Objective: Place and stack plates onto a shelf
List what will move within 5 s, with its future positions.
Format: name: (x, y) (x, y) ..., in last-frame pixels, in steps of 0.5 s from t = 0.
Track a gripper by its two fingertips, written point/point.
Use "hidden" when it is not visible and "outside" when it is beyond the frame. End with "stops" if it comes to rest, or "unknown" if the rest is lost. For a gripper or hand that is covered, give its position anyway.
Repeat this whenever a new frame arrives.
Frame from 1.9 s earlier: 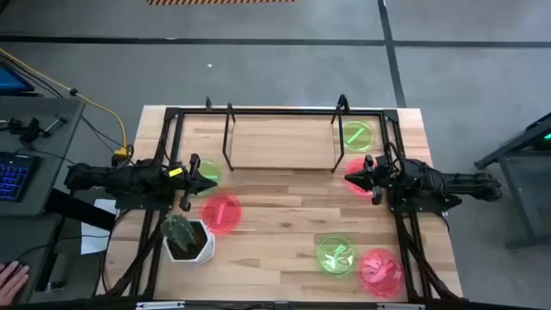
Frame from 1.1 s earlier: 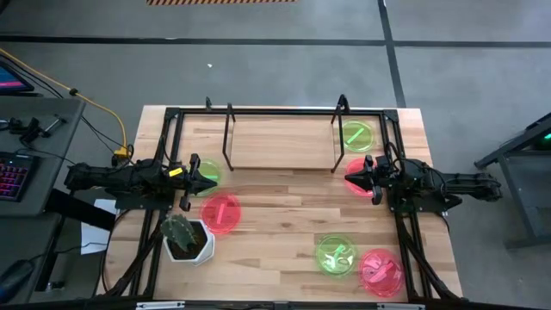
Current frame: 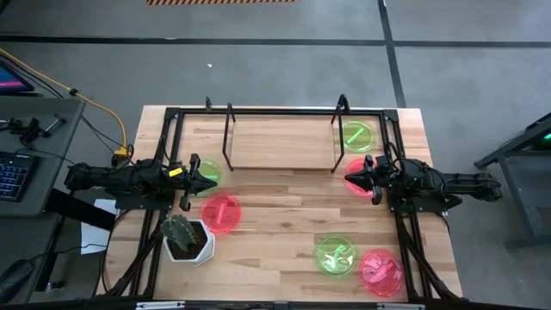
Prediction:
robot's right gripper: (345, 178)/(345, 178) (345, 178)/(345, 178) (345, 178)/(345, 178) (345, 177)/(345, 177) (357, 144)/(357, 144) (374, 125)/(375, 125) (373, 140)/(381, 143) (369, 143)/(377, 146) (369, 141)/(377, 145) (368, 143)/(374, 147) (372, 141)/(372, 141)

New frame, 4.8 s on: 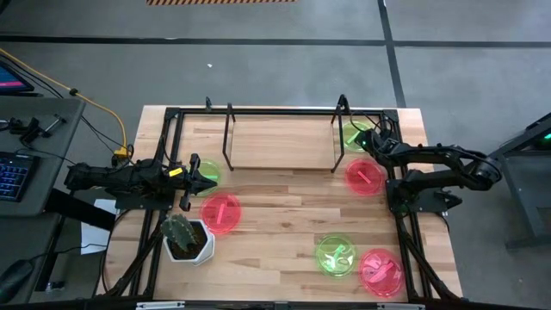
green translucent plate: (356, 136) (354, 135) (353, 134) (351, 133) (349, 129) (347, 117) (344, 106) (334, 107) (311, 127) (309, 134) (312, 139)
robot's right gripper: (371, 142)/(374, 144) (370, 140)/(373, 142) (366, 139)/(369, 141) (366, 137)/(366, 137) (372, 133)/(372, 133) (385, 126)/(385, 126) (389, 102)/(389, 102) (339, 94)/(339, 94) (314, 110)/(314, 110) (318, 120)/(318, 120) (320, 118)/(320, 118)

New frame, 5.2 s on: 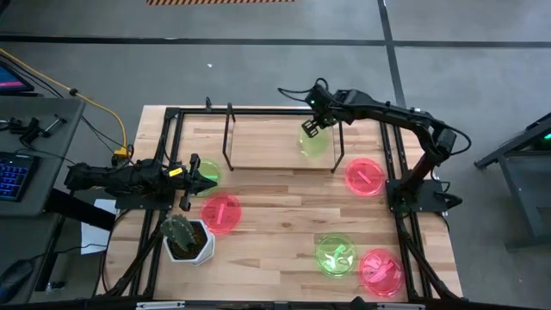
green translucent plate: (313, 140) (302, 149) (302, 149) (305, 149) stops
robot's left gripper: (217, 185)/(217, 185) (217, 185)/(217, 185) (217, 185)/(217, 185) (217, 185)/(217, 185) (217, 185)/(217, 185) (217, 185)/(217, 185) (217, 185)/(217, 185) (217, 185)/(217, 185) (217, 180)/(217, 180) (214, 172)/(214, 172) (233, 182)/(233, 188)
robot's right gripper: (319, 121)/(319, 121) (319, 122)/(319, 122) (279, 150)/(279, 150) (280, 144)/(280, 144) (281, 147)/(281, 147) (285, 140)/(285, 140) (325, 140)/(325, 140) (339, 144)/(339, 144) (338, 147)/(338, 147) (333, 150)/(333, 150) (333, 148)/(333, 148)

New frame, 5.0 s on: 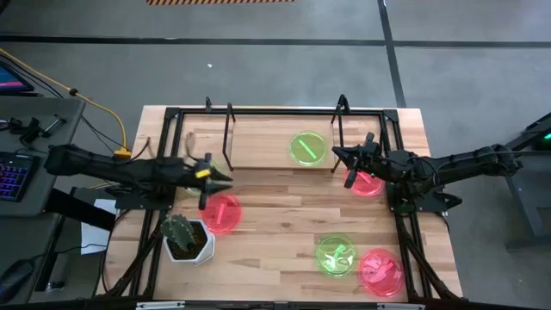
pink translucent plate: (220, 213) (220, 213) (220, 213) (221, 214) (229, 215) (246, 209) (266, 197) (270, 171) (262, 135) (262, 139) (262, 142)
robot's left gripper: (233, 182)/(233, 188) (244, 204)/(241, 213) (244, 206)/(239, 213) (243, 205)/(237, 212) (244, 206)/(242, 208) (256, 200)/(256, 200) (270, 184)/(270, 184) (272, 145)/(272, 145) (257, 117)/(257, 117) (257, 123)/(257, 123) (257, 124)/(257, 124)

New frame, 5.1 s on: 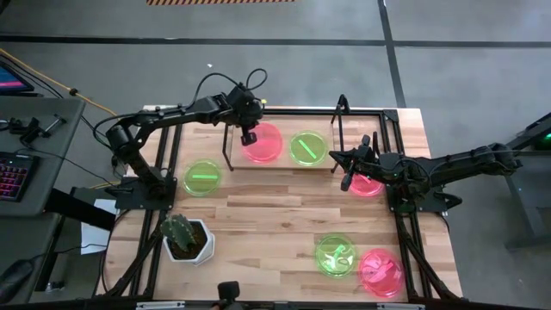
green translucent plate: (336, 255) (336, 255) (336, 255) (336, 255) (336, 255) (336, 255) (336, 255) (336, 255) (335, 255) (330, 258) (310, 241)
robot's left gripper: (256, 124)/(256, 124) (255, 123)/(256, 125) (259, 119)/(260, 124) (257, 153)/(256, 159) (246, 162)/(245, 169) stops
robot's right gripper: (329, 153)/(329, 153) (329, 153)/(329, 153) (329, 151)/(329, 151) (329, 152)/(329, 152) (323, 163)/(324, 160) (348, 219)/(353, 213) (347, 231)/(352, 227) (342, 237)/(348, 232) (342, 241)/(346, 236) (342, 239)/(342, 239) (321, 234)/(321, 234)

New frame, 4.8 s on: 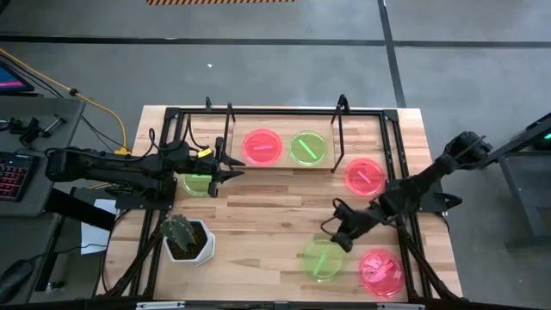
green translucent plate: (324, 259) (288, 214) (300, 158) (330, 141) (360, 123) (367, 130) (358, 144) (350, 144) (344, 143) (337, 142) (330, 143)
robot's right gripper: (331, 240)/(331, 240) (303, 197)/(303, 197) (317, 148)/(317, 148) (352, 115)/(352, 115) (393, 103)/(393, 103) (386, 129)/(386, 129) (374, 139)/(374, 139) (370, 138)/(370, 138) (365, 136)/(365, 136) (355, 136)/(355, 136) (347, 135)/(347, 135)

